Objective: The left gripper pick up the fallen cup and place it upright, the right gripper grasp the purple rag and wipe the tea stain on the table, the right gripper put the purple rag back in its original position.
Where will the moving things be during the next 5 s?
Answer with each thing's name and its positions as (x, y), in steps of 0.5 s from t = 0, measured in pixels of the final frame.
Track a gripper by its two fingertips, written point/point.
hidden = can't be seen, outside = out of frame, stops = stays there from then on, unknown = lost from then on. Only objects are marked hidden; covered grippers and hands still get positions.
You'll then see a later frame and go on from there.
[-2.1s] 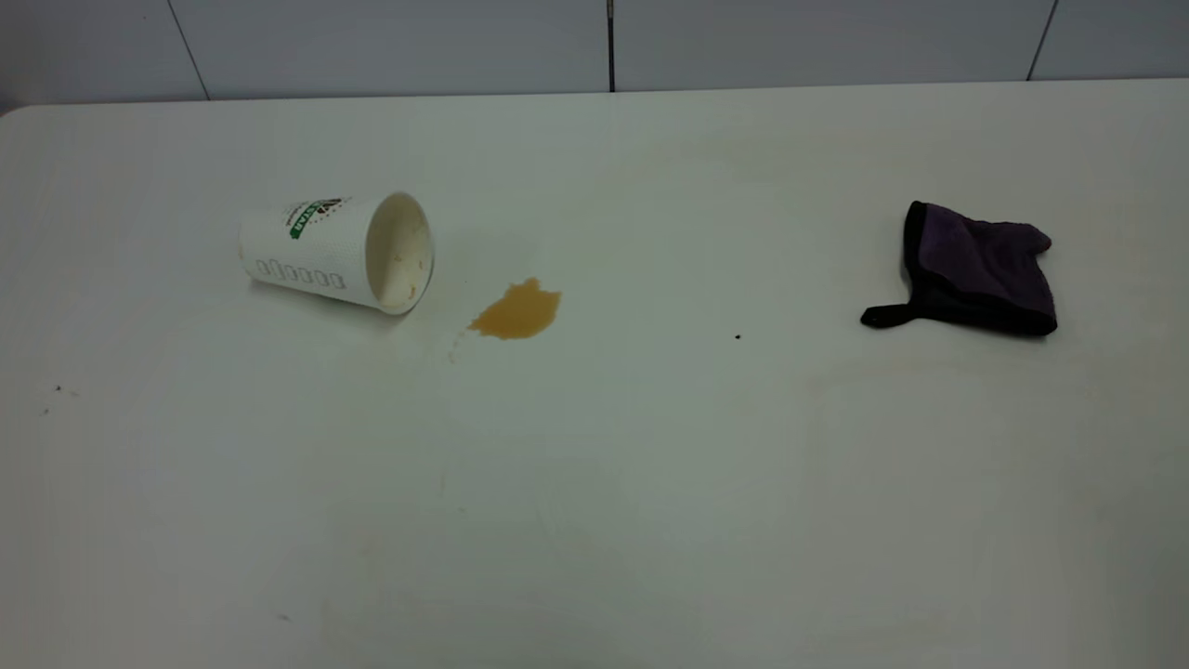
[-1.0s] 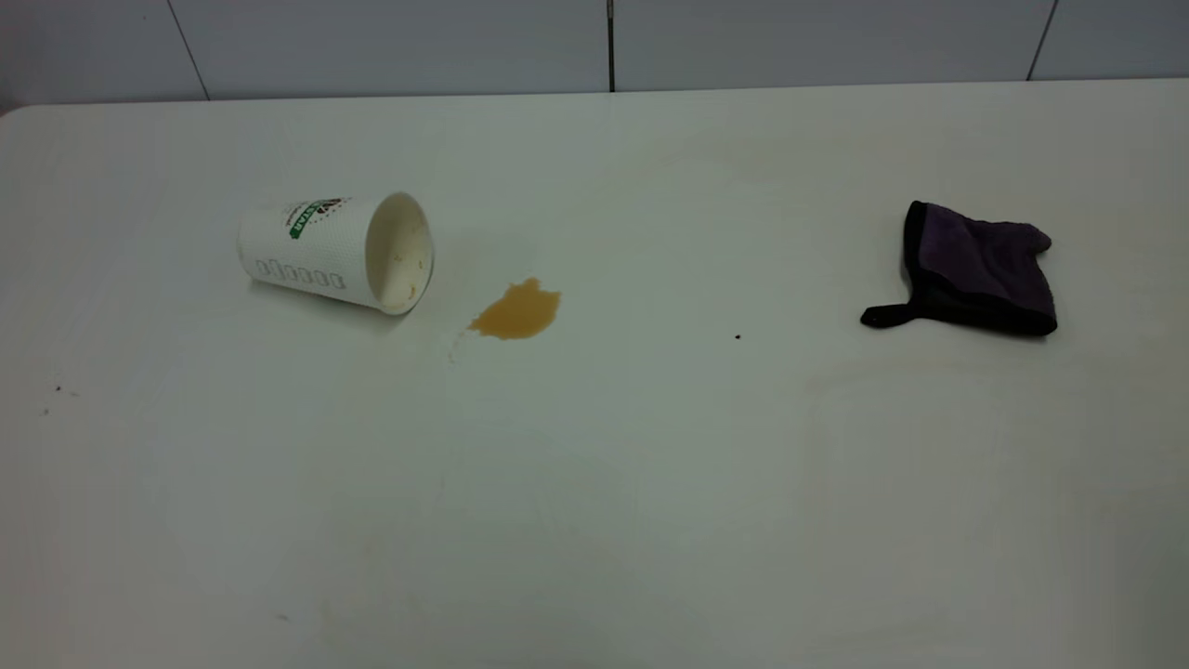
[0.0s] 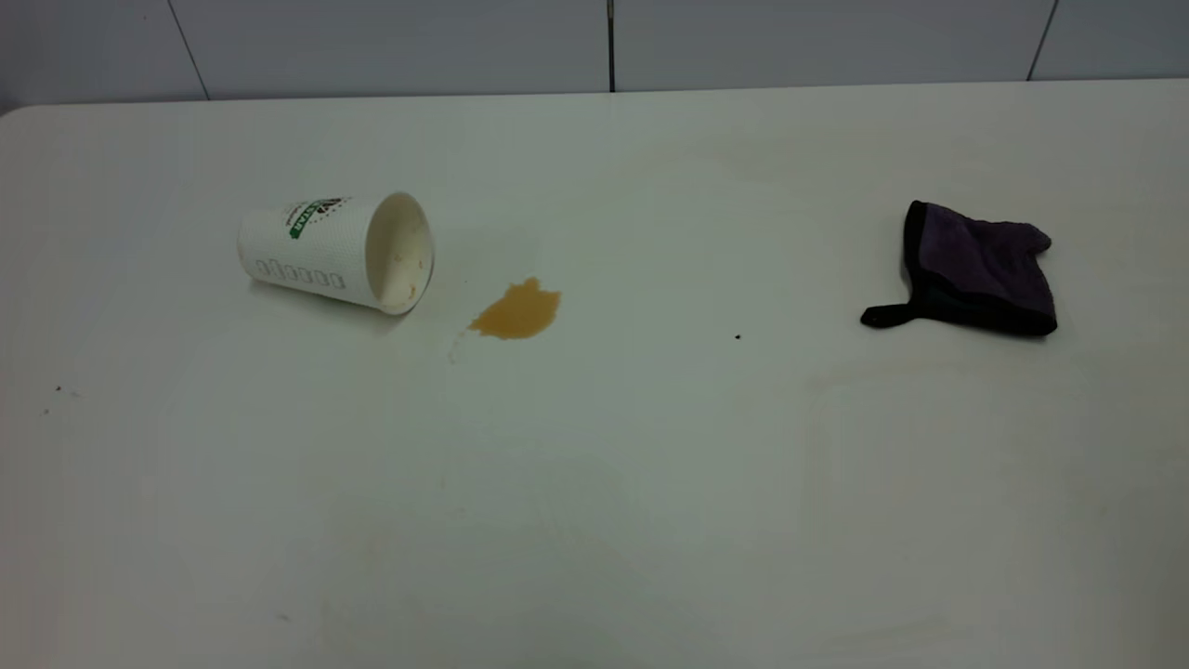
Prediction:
white paper cup: (338, 251) (338, 251) (337, 251) (334, 251) (329, 250) (324, 249) (334, 209) (367, 110) (374, 137) (381, 169) (384, 193)
robot's left gripper: outside outside outside/(108, 23) (291, 112)/(381, 169) (341, 170)/(411, 223) (303, 188)/(369, 234) (317, 135)/(318, 135) (319, 69)/(319, 69) (340, 130)/(340, 130) (341, 192)/(349, 190) (307, 179)/(375, 166)

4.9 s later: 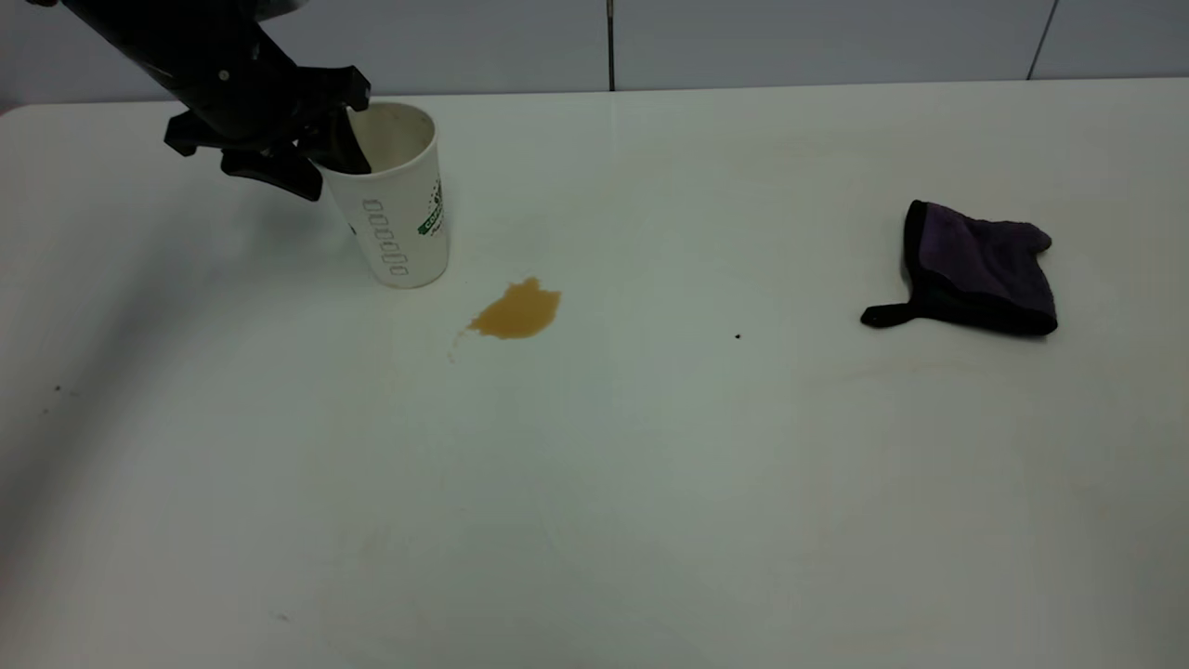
robot's left gripper: (317, 191)/(368, 180) outside outside outside outside outside outside outside outside stops

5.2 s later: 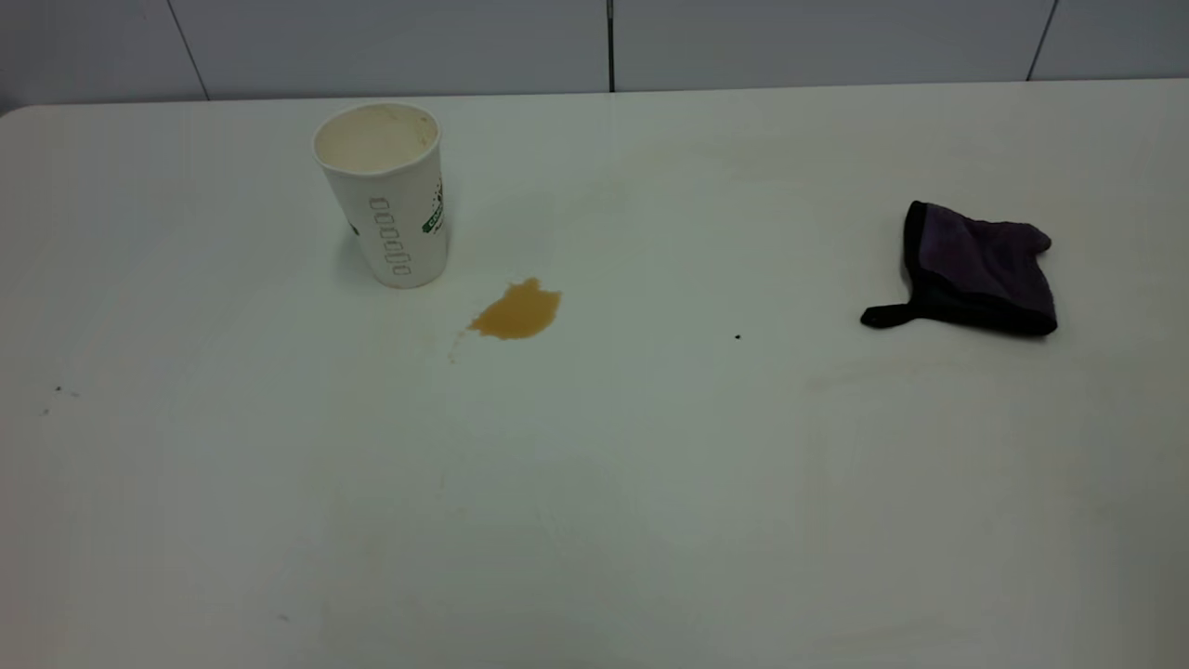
purple rag with black trim: (973, 271) (973, 271) (973, 271) (973, 271) (972, 272) (946, 279) (794, 325) (579, 391) (455, 394) (509, 308) (638, 248)
robot's right gripper: outside outside outside (968, 203)/(1057, 186) (919, 236)/(993, 218) (921, 245)/(945, 242) (754, 281)/(763, 281) (508, 378)/(518, 374) (417, 368)/(427, 364) (482, 286)/(491, 283) (637, 222)/(646, 221)

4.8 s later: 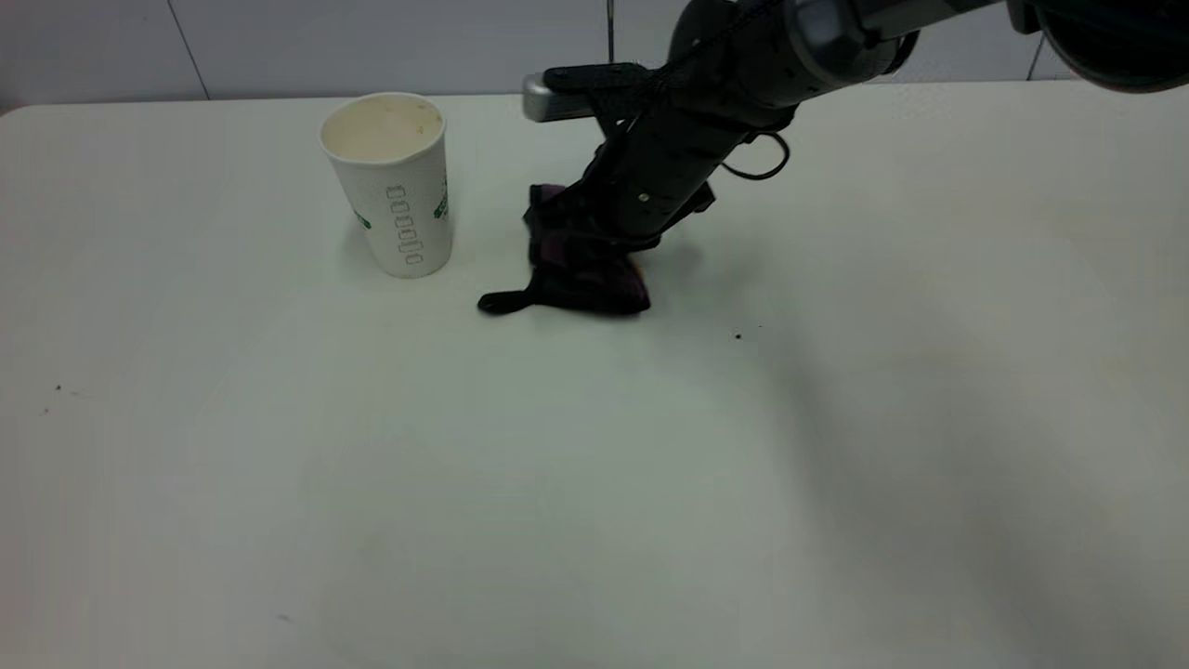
purple rag with black trim: (576, 258) (705, 237) (918, 258) (965, 263) (994, 266) stops
robot's right gripper: (565, 241)/(574, 240) (702, 221)/(711, 221) (899, 232)/(916, 235) (982, 86)/(1068, 84) outside outside outside outside outside outside outside

